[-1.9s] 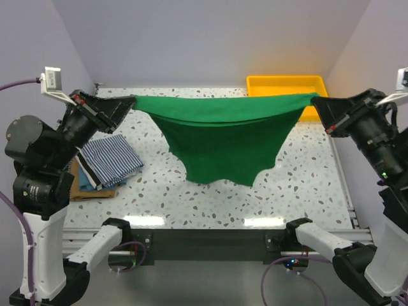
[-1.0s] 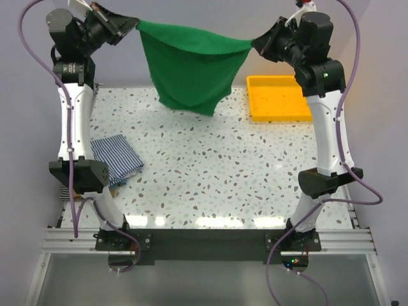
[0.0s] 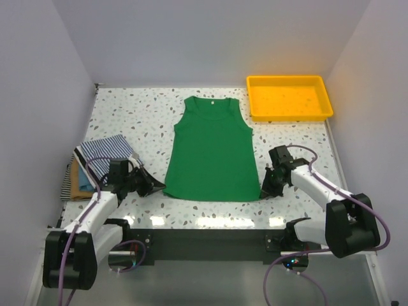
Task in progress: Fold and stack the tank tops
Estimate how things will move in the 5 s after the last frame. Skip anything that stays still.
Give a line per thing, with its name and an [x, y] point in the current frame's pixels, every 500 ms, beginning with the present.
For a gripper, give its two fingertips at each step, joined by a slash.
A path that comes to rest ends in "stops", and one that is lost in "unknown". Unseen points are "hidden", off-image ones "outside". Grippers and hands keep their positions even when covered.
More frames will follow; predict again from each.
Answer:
green tank top: [213, 153] [215, 157] [215, 157] [215, 157] [215, 157] [219, 161] [221, 163] [221, 163] [218, 163] [210, 164] [207, 164]
robot's left gripper: [165, 186]/[165, 186] [156, 187]/[162, 182] [152, 138]/[159, 134] [127, 106]/[133, 101] [132, 109]/[137, 104] [163, 143]/[168, 140] [173, 153]/[177, 151] [176, 144]/[178, 143] [173, 138]/[173, 138] [167, 136]/[167, 136] [170, 130]/[170, 130]
robot's right gripper: [261, 197]/[261, 197] [260, 192]/[272, 197] [192, 182]/[202, 181] [159, 197]/[166, 195] [163, 199]/[165, 198] [189, 211]/[189, 211] [193, 214]/[193, 214] [192, 214]/[192, 214] [184, 214]/[184, 214] [163, 215]/[163, 215] [168, 210]/[168, 210]

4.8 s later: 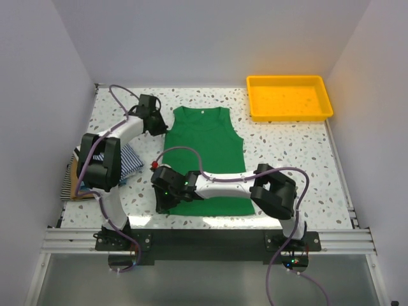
green tank top: [205, 164] [211, 164] [214, 164] stops
robot's left gripper: [167, 131]/[167, 131] [186, 130]/[186, 130] [198, 130]/[198, 130] [202, 133]/[203, 132] [200, 130]/[203, 129] [196, 138]/[198, 138] [221, 171]/[226, 172] [236, 190]/[242, 193] [251, 204]/[258, 210] [252, 206]/[258, 211] [254, 210]/[254, 210]
robot's right gripper: [158, 211]/[158, 211] [184, 208]/[184, 208] [201, 210]/[201, 210] [205, 210]/[207, 210] [211, 207]/[218, 206] [240, 171]/[245, 173] [245, 141]/[250, 143] [244, 142]/[246, 143] stops

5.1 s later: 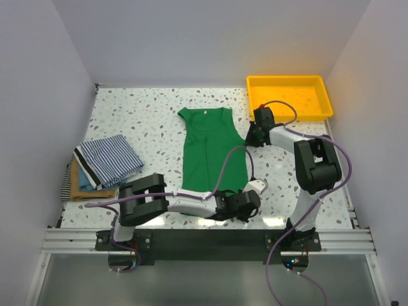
robot's left gripper: [250, 212]/[250, 212] [239, 222]/[239, 222] [231, 215]/[231, 215] [213, 213]/[213, 213] [206, 215]/[206, 215] [206, 215]/[206, 215] [209, 207]/[214, 209] [196, 149]/[200, 148] [192, 121]/[194, 120] [189, 114]/[189, 114] [195, 114]/[195, 114]
robot's right gripper: [247, 144]/[247, 144] [256, 155]/[256, 155] [251, 144]/[251, 144] [226, 141]/[226, 141] [217, 142]/[217, 142] [215, 142]/[217, 142] [225, 131]/[228, 132] [241, 117]/[244, 118] [233, 120]/[236, 121] [209, 120]/[210, 120] [204, 119]/[204, 119]

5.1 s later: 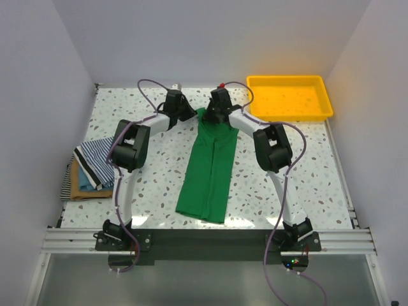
robot's left gripper: [196, 113]/[196, 113] [200, 111]/[200, 111] [204, 111]/[204, 111] [208, 115]/[208, 115] [205, 115]/[205, 115] [205, 115]/[205, 115] [205, 114]/[208, 113] [209, 109]/[213, 107] [229, 103]/[231, 103] [236, 122]/[237, 122] [235, 120]/[236, 120]
robot's right gripper: [203, 118]/[203, 118] [203, 117]/[203, 118] [209, 116]/[210, 116] [215, 114]/[216, 114] [237, 118]/[238, 118] [242, 122]/[243, 122] [241, 122]/[242, 122] [245, 118]/[247, 118] [252, 118]/[253, 118] [246, 123]/[248, 123] [242, 119]/[243, 120]

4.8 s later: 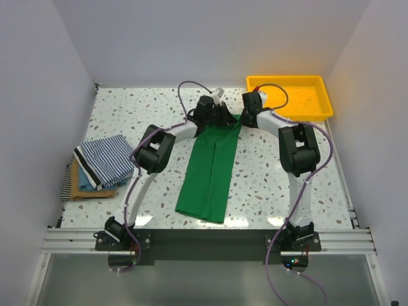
robot's left gripper: [236, 121]/[237, 121] [234, 120]/[234, 120] [227, 119]/[228, 118] [226, 116]/[227, 116] [226, 117]/[226, 117] [219, 108]/[220, 108] [196, 119]/[200, 118] [185, 156]/[190, 155] [181, 195]/[189, 194] [182, 203]/[191, 202] [186, 202]/[190, 201]
robot's right gripper: [244, 122]/[245, 123] [239, 118]/[240, 118] [238, 120]/[239, 121] [238, 115]/[239, 116] [233, 117]/[233, 117] [229, 112]/[230, 113] [225, 105]/[228, 106] [231, 105]/[235, 107] [231, 189]/[236, 189] [228, 206]/[236, 207] [223, 209]/[231, 210]

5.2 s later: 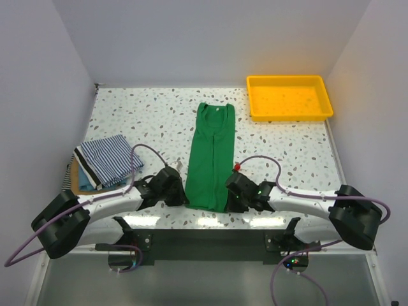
green tank top: [212, 159] [208, 174] [208, 168] [208, 158] [208, 153] [208, 152] [208, 158] [208, 170] stops
robot's left gripper: [188, 203]/[188, 203] [186, 225]/[186, 225] [189, 200]/[189, 200] [192, 166]/[192, 166] [187, 146]/[196, 145] [195, 139]/[202, 137] [194, 171]/[199, 170] [186, 174]/[197, 172] [179, 206]/[189, 203] [180, 207]/[187, 204] [184, 202]/[188, 199]
robot's right gripper: [225, 210]/[226, 210] [232, 226]/[232, 226] [228, 207]/[228, 207] [224, 170]/[224, 170] [217, 142]/[228, 143] [215, 148]/[223, 148] [211, 169]/[218, 168] [215, 175]/[230, 174] [227, 200]/[239, 203] [226, 201]/[233, 204] [226, 201]/[230, 203]

